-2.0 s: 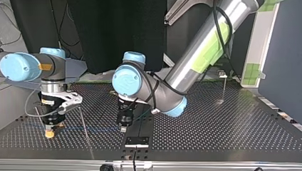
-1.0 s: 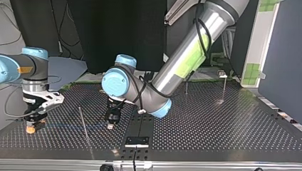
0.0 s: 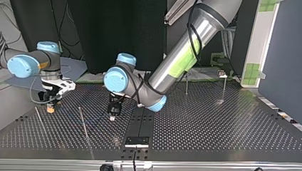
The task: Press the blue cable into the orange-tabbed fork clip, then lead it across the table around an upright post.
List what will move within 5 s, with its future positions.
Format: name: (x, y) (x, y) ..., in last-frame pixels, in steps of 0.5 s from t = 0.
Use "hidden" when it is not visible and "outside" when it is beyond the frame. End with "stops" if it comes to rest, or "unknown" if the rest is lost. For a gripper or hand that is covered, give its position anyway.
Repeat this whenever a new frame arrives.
blue cable: (106, 118) (109, 117) (111, 116) (112, 116) (113, 116) (113, 115) (114, 115) (115, 114) stops
robot's left gripper: (112, 119) (114, 119) (114, 119) (115, 119) (115, 119) (115, 118) (116, 119) (117, 119) (119, 119) (120, 116) (118, 116)
robot's right gripper: (54, 107) (67, 98) (75, 92) (77, 88) (74, 82) (72, 76) (71, 70) (69, 67) (72, 68) stops

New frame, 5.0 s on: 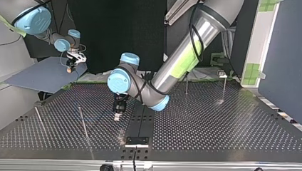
blue cable: (117, 112) (116, 110) (119, 110) (120, 109) (120, 108) (121, 108) stops
robot's left gripper: (118, 116) (112, 112) (118, 114) (119, 113) (110, 109) (104, 106) (95, 102) (95, 96) (91, 98) (89, 98) (95, 99)

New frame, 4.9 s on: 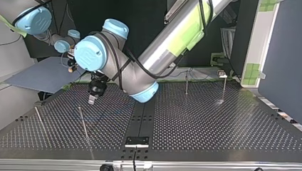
robot's left gripper: (94, 99) (100, 101) (100, 101) (98, 98) (98, 101) (101, 104) (104, 102) (110, 98) (116, 91) (124, 80) (133, 73)

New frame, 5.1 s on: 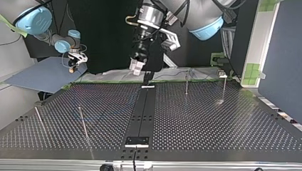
robot's left gripper: (135, 71) (144, 67) (150, 63) (156, 51) (160, 44) (160, 45) (160, 48) stops

